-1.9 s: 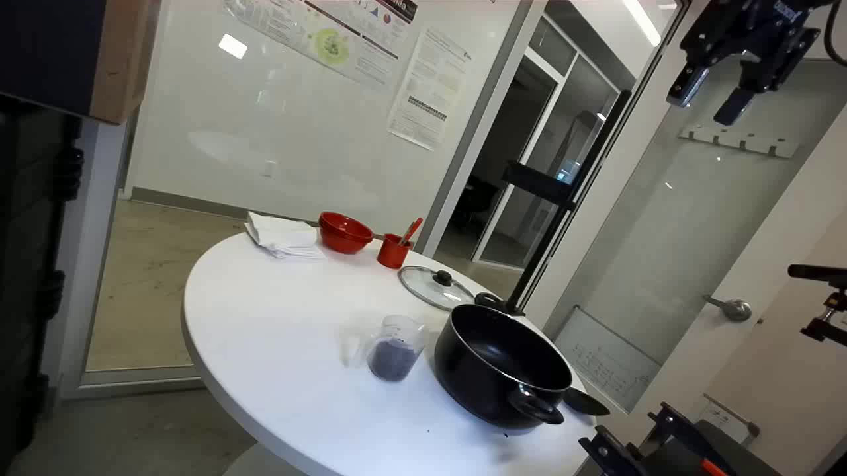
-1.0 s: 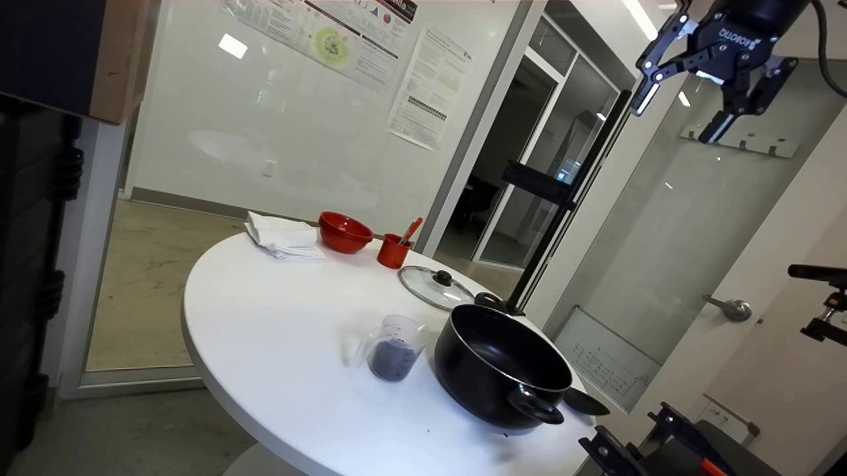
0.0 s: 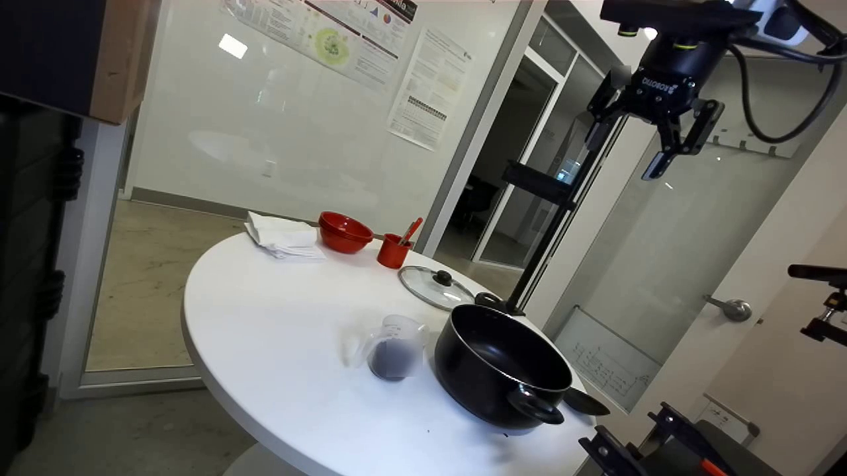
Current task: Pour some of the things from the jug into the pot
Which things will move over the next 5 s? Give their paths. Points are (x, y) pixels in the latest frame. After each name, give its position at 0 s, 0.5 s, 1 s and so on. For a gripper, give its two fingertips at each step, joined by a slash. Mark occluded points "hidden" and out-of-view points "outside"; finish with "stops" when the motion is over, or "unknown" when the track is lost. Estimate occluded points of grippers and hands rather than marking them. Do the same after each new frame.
gripper: (643, 177)/(590, 148) (637, 181)/(588, 153) (609, 215)/(566, 184) (550, 232)/(523, 201) (493, 261)/(468, 233) (471, 291)/(442, 261) (472, 298)/(442, 268) (458, 312)/(428, 281) (413, 318)/(387, 285) (399, 343)/(373, 309) (388, 347)/(362, 313)

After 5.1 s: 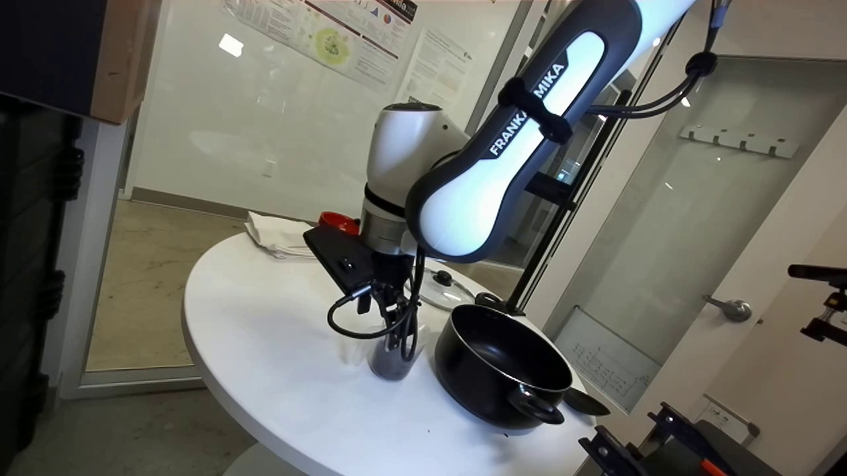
clear plastic measuring jug: (394, 348) (394, 347) (394, 342) (394, 311) (433, 259) (481, 233) (513, 256) (514, 265) (528, 254) (527, 263) (519, 279)
gripper: (387, 347)/(361, 313) (375, 346)/(360, 325) (370, 342)/(363, 332) (366, 302)/(359, 293) (401, 229)/(393, 222) (464, 212)/(456, 206) (501, 233)/(491, 226) (512, 235)/(498, 230) (534, 221)/(519, 220) (532, 231)/(519, 230) (530, 255)/(516, 253)

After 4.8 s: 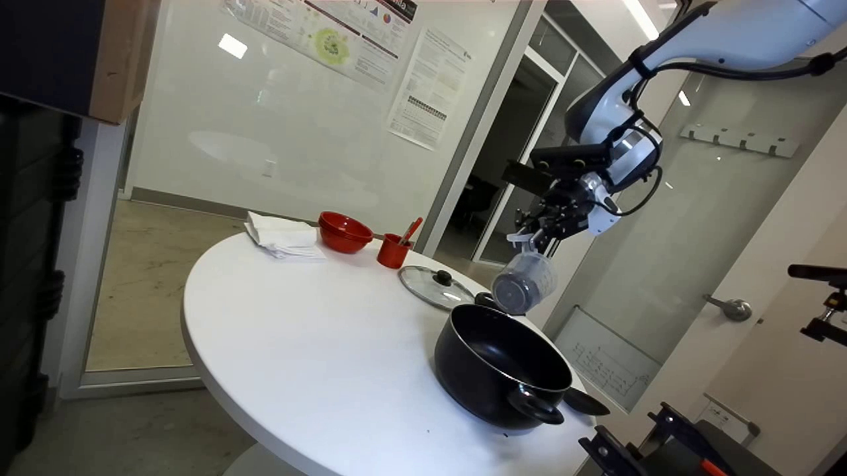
clear plastic measuring jug: (524, 280) (510, 277) (504, 271) (499, 266) (494, 263) (490, 272) (485, 281) (480, 276) (462, 268) (438, 264) (428, 292)
gripper: (532, 250)/(518, 249) (524, 250)/(511, 247) (518, 243)/(506, 242) (514, 239)/(503, 238) (509, 237)/(498, 237) (495, 243)/(484, 245) (486, 253)/(475, 255) (477, 253)/(468, 252) (447, 248)/(438, 244) (417, 247)/(409, 238) (405, 287)/(397, 277)

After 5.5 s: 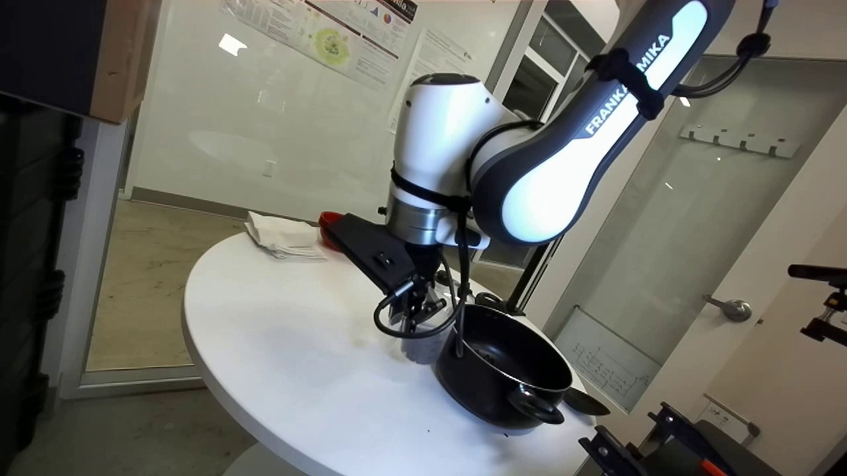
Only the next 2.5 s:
clear plastic measuring jug: (425, 332) (415, 362) (410, 367) stops
gripper: (403, 332)/(393, 322) (393, 365)/(382, 355) (389, 372)/(377, 362) (387, 367)/(364, 345) (396, 344)/(358, 308) (418, 255)/(390, 224)

